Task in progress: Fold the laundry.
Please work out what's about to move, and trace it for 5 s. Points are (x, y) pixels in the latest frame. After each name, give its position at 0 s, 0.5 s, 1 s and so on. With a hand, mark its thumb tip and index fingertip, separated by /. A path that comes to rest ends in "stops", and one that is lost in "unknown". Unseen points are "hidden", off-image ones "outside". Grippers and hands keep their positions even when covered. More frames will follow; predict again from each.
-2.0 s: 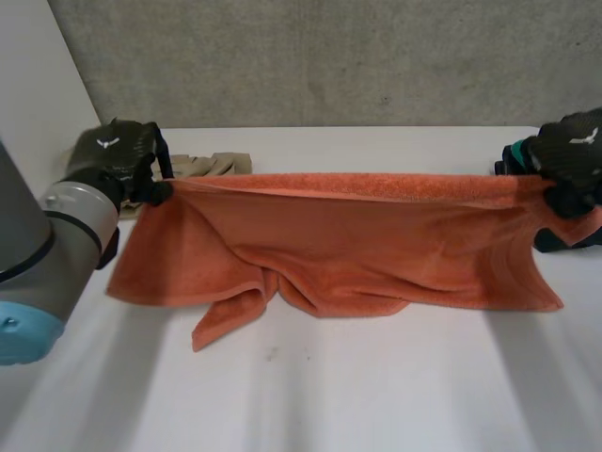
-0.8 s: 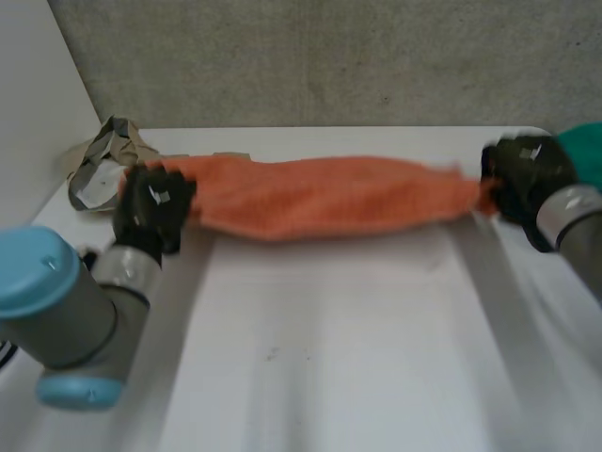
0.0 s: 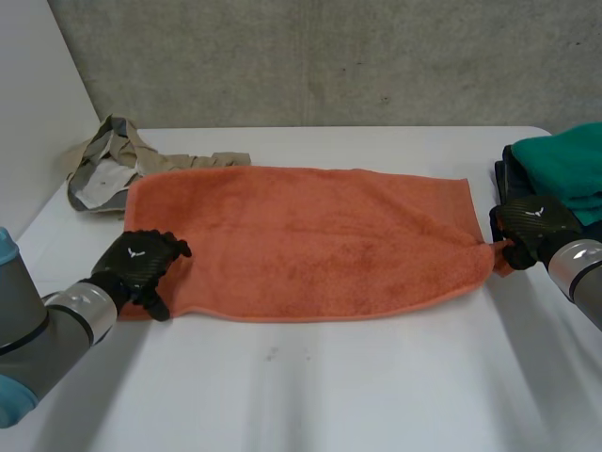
orange towel: (306, 244) (304, 244) (304, 244) (313, 234) (326, 236) (328, 235) (328, 230) (329, 224) (322, 230) (315, 237) (316, 260)
left robot hand: (163, 315)/(189, 254) (136, 317)/(163, 258) (135, 312)/(149, 260) (95, 242)/(103, 221) (74, 190)/(85, 168) (125, 185)/(139, 163) (138, 211)/(149, 186) (150, 236)/(160, 208) (126, 254)/(138, 224) (101, 272)/(116, 241) (88, 303)/(110, 271)
right robot hand: (509, 256)/(497, 239) (506, 260)/(495, 244) (504, 265)/(493, 249) (533, 252)/(518, 233) (561, 220)/(544, 195) (534, 216)/(520, 191) (520, 256)/(503, 225) (505, 295)/(486, 259) (522, 293)/(501, 260) (540, 291)/(516, 260) (555, 298)/(527, 268)

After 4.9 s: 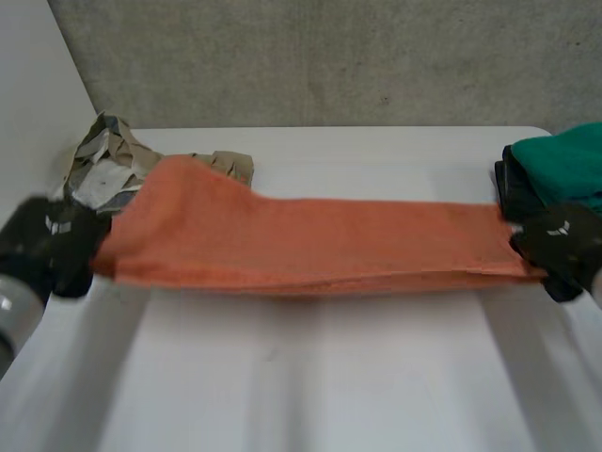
orange towel: (310, 241) (336, 282) (339, 270) (334, 268) (395, 280) (313, 276) (318, 281) (304, 288) (284, 292) stops
left robot hand: (83, 284)/(100, 252) (135, 268)/(157, 241) (175, 235)/(200, 174) (161, 260)/(183, 182) (155, 254)/(178, 172) (151, 248)/(169, 158) (206, 261)/(235, 170) (207, 251)/(231, 158) (195, 243)/(213, 149) (223, 256)/(246, 166) (249, 263)/(283, 176)
right robot hand: (552, 290)/(527, 261) (527, 286)/(502, 258) (501, 252)/(475, 193) (531, 310)/(507, 263) outside (209, 301)/(197, 282) (360, 305)/(341, 278) (339, 319)/(306, 276) (266, 324)/(225, 264) (304, 312)/(265, 240) (323, 306)/(287, 234)

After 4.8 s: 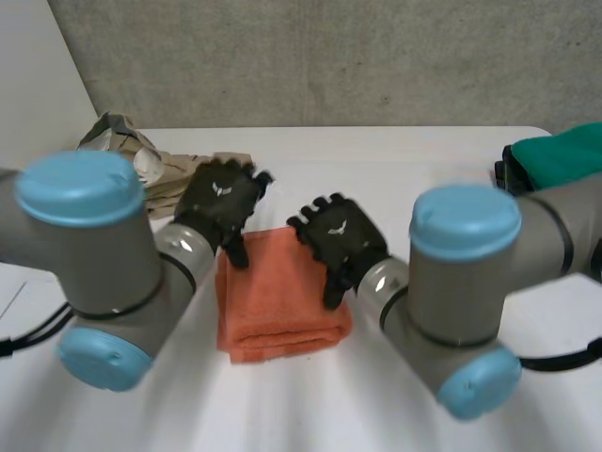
orange towel: (282, 294) (280, 283) (325, 257) (441, 211) (557, 165) (578, 157) stops
khaki shorts: (153, 174) (153, 174) (153, 174) (153, 174) (153, 174) (153, 174) (153, 174) (192, 210) (241, 254) (261, 272) (270, 271)
left robot hand: (242, 265)/(269, 177) (265, 259)/(311, 174) (283, 253)/(342, 165) (294, 247)/(354, 151) (304, 240)/(366, 136) (312, 216)/(385, 98) (158, 179)/(189, 102) (216, 205)/(245, 132) (336, 248)/(377, 166) (245, 223)/(279, 143) (164, 217)/(186, 173)
right robot hand: (330, 304)/(292, 223) (308, 309)/(278, 256) (294, 313)/(270, 276) outside outside outside (456, 240)/(417, 150) (468, 250)/(432, 161) (483, 263)/(452, 176) (433, 299)/(401, 212) (392, 281)/(369, 228)

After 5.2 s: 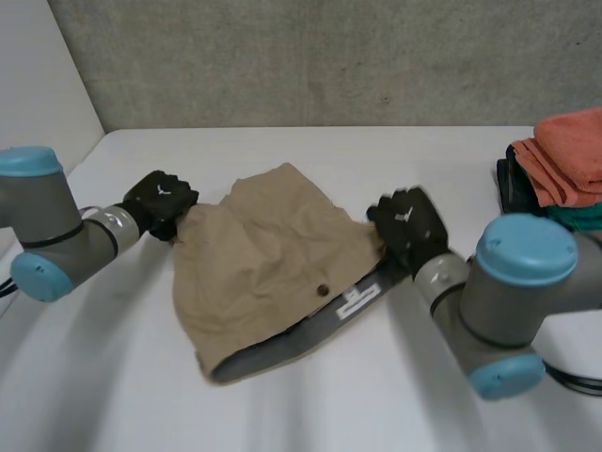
khaki shorts: (276, 270) (325, 262) (344, 257) (339, 238) (319, 183) (316, 214) (305, 149) (316, 250) (331, 279) (335, 235) (343, 249)
left robot hand: (172, 233)/(191, 209) (199, 274)/(225, 218) (196, 282)/(220, 220) (198, 271)/(209, 249) (141, 142)/(154, 112) (184, 161)/(198, 136) (188, 155)/(208, 121) (176, 350)/(223, 301) (218, 278)/(250, 243) (250, 189)/(269, 153) (246, 223)/(277, 144)
right robot hand: (390, 255)/(374, 226) (439, 210)/(419, 148) (465, 274)/(440, 205) (441, 283)/(426, 257) (497, 150)/(478, 118) (457, 165)/(442, 139) (437, 115)/(425, 83) (458, 274)/(433, 246) (471, 287)/(446, 260) (446, 223)/(433, 189) (463, 286)/(442, 224)

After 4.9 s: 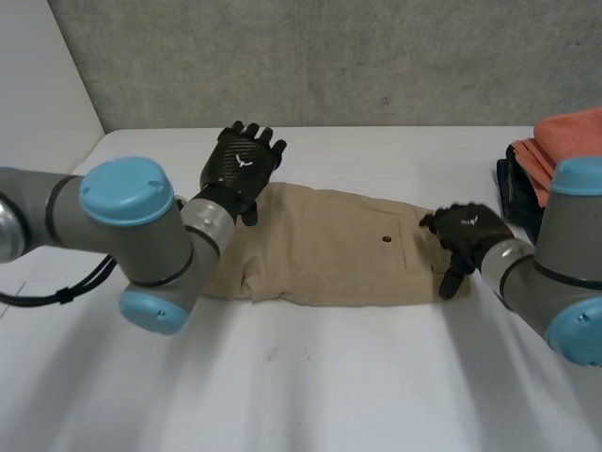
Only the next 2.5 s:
khaki shorts: (329, 246) (400, 261) (341, 266) (345, 270) (339, 272) (335, 273)
left robot hand: (250, 222)/(281, 145) (228, 227)/(259, 142) (225, 206)/(250, 110) (322, 266)/(342, 186) (342, 230)/(394, 131) (355, 208)/(425, 98)
right robot hand: (445, 294)/(422, 223) (536, 254)/(519, 227) (275, 287)/(258, 261) (401, 263)/(376, 185) (387, 304)/(354, 222) (379, 329)/(340, 244)

